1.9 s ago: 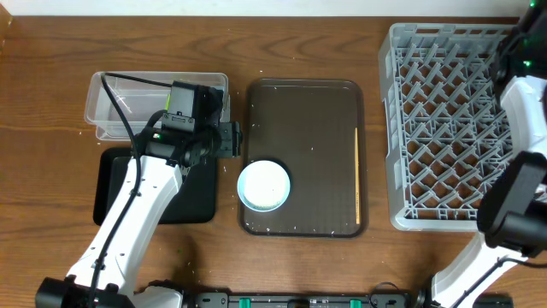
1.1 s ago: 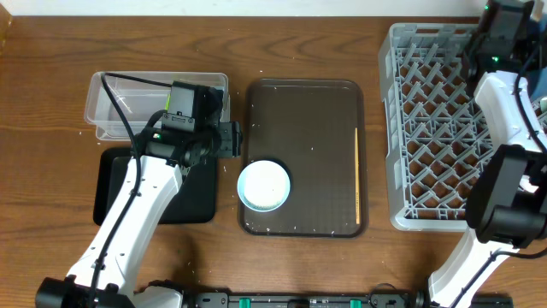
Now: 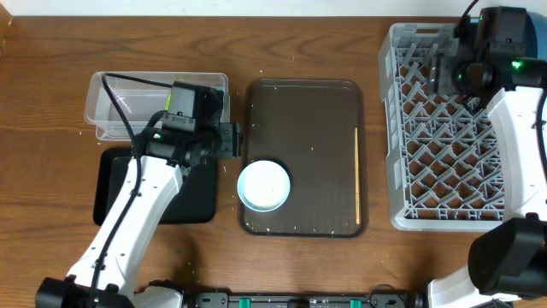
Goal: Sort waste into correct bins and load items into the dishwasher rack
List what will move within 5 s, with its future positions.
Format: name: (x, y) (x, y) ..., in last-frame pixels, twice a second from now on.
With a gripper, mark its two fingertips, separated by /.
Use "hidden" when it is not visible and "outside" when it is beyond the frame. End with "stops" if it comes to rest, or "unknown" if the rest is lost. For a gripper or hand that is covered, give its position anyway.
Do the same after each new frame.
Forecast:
small light blue bowl: (263, 186) (263, 186) (263, 186) (263, 185) (262, 177) (251, 168) (219, 159) (192, 156) (185, 156) (186, 152) (180, 156)
white rice: (263, 185) (263, 185) (263, 185) (263, 185) (262, 178) hidden (197, 159) (189, 162) (178, 168) (180, 179) (180, 184)
robot's left gripper: (219, 135)/(244, 137) (256, 153)/(280, 158) (284, 181)/(302, 184) (284, 177)/(293, 179) (288, 177)/(289, 177) (280, 175)/(281, 175) (241, 150)/(242, 150) (192, 142)/(193, 141) (186, 145)/(186, 144) (174, 140)/(173, 140) (163, 143)/(163, 142)
robot's right gripper: (427, 78)/(465, 79) (398, 88)/(433, 88) (394, 88)/(429, 89) stops

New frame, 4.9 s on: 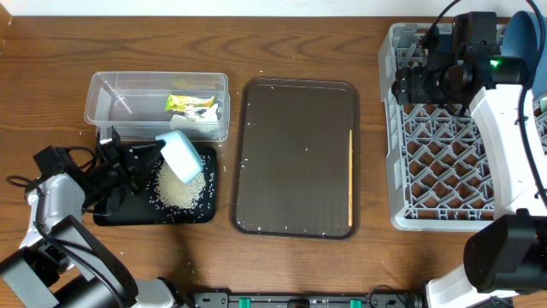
small light blue bowl: (179, 156) (181, 157) (178, 157) (194, 157) (227, 152) (263, 141) (273, 131) (283, 122) (285, 118) (280, 122) (288, 117)
robot's left gripper: (163, 143)/(163, 142) (163, 143)/(163, 142) (162, 143)/(162, 142) (164, 140)/(164, 140) (239, 148)/(240, 148) (287, 125)/(288, 125) (286, 125)/(290, 126) (265, 139)/(277, 140) (216, 152)/(233, 150) stops
robot's right gripper: (393, 89)/(429, 89) (393, 89)/(429, 89) (393, 89)/(429, 89) (393, 90)/(429, 90) (393, 90)/(429, 90) (393, 90)/(429, 90) (393, 90)/(429, 90) (388, 88)/(424, 88) (335, 94)/(366, 87) (289, 117)/(313, 110) (303, 121)/(306, 120)

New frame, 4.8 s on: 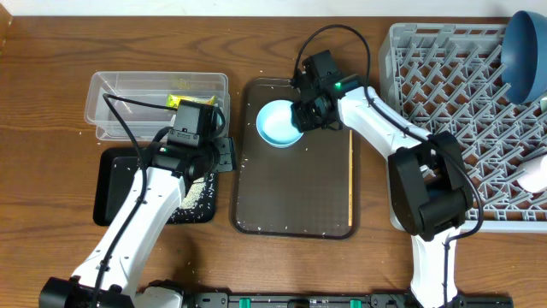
small light blue bowl: (280, 123) (300, 109) (372, 57) (483, 44) (482, 56) (467, 66) (459, 73) (451, 81) (444, 88) stops
robot's right gripper: (295, 122)/(307, 119) (312, 117)/(312, 117) (415, 38)/(415, 38) (499, 28)/(499, 28) (492, 44)/(492, 44) (477, 58)/(478, 58) (453, 84)/(463, 79) (415, 78)/(439, 70) (344, 113)/(367, 107) (330, 151)/(351, 148) (336, 173)/(355, 172)

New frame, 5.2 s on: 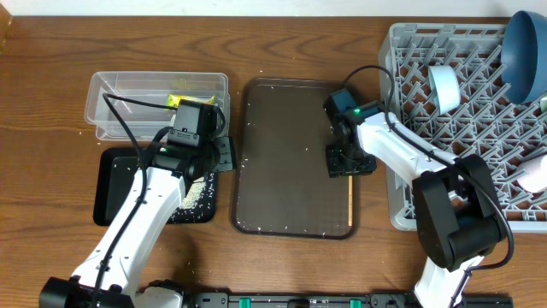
wooden chopstick: (350, 178) (351, 177) (348, 175) (359, 154) (398, 121) (421, 133) (413, 152) (408, 156) stops
robot's left gripper: (214, 152)/(235, 151) (214, 152)/(235, 151) (214, 152)/(235, 151) (214, 152)/(235, 151) (214, 152)/(235, 151) (214, 152)/(235, 150) (214, 152)/(235, 150) (212, 151)/(237, 149) (212, 146)/(237, 146) (202, 132)/(230, 133) (202, 137)/(230, 137)
robot's right gripper: (337, 174)/(356, 173) (343, 176)/(352, 175) (348, 173)/(348, 173) (347, 153)/(347, 153) (410, 124)/(410, 124) (422, 131)/(422, 131) (413, 144)/(415, 144) (404, 142)/(418, 142) (415, 97)/(436, 98) (404, 107)/(404, 107) (384, 148)/(384, 148)

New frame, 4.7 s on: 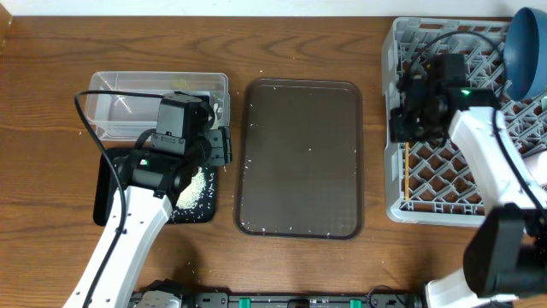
robot's left gripper: (201, 135)/(230, 136) (202, 137)/(230, 137) (202, 137)/(231, 137) (201, 136)/(230, 137) (200, 136)/(230, 137) (201, 138)/(230, 138) (201, 138)/(230, 138) (201, 138)/(230, 138) (201, 138)/(230, 138) (200, 131)/(233, 132) (183, 130)/(219, 129)
robot's right gripper: (391, 135)/(391, 135) (385, 151)/(385, 151) (388, 158)/(388, 158) (394, 161)/(394, 161) (395, 114)/(395, 114) (417, 89)/(417, 89) (406, 101)/(406, 101) (400, 104)/(400, 104) (395, 105)/(397, 105) (393, 96)/(415, 96) (409, 87)/(453, 89)

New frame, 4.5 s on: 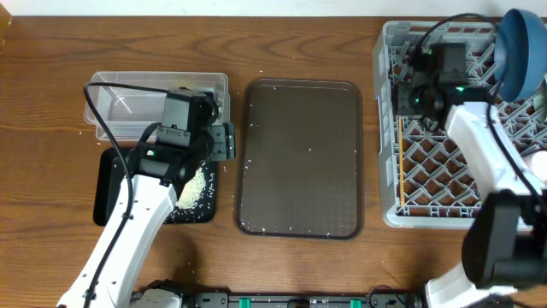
robot's left gripper: (200, 131)/(233, 132) (183, 130)/(219, 129) (168, 135)/(205, 134) (155, 149)/(200, 150) stops
robot's right gripper: (393, 96)/(415, 96) (409, 87)/(453, 89) (419, 98)/(465, 102) (419, 143)/(467, 148) (417, 155)/(464, 160) (415, 162)/(462, 167) (416, 165)/(464, 170) (412, 181)/(459, 184) (404, 183)/(455, 179) (403, 182)/(453, 177) (398, 170)/(447, 163)

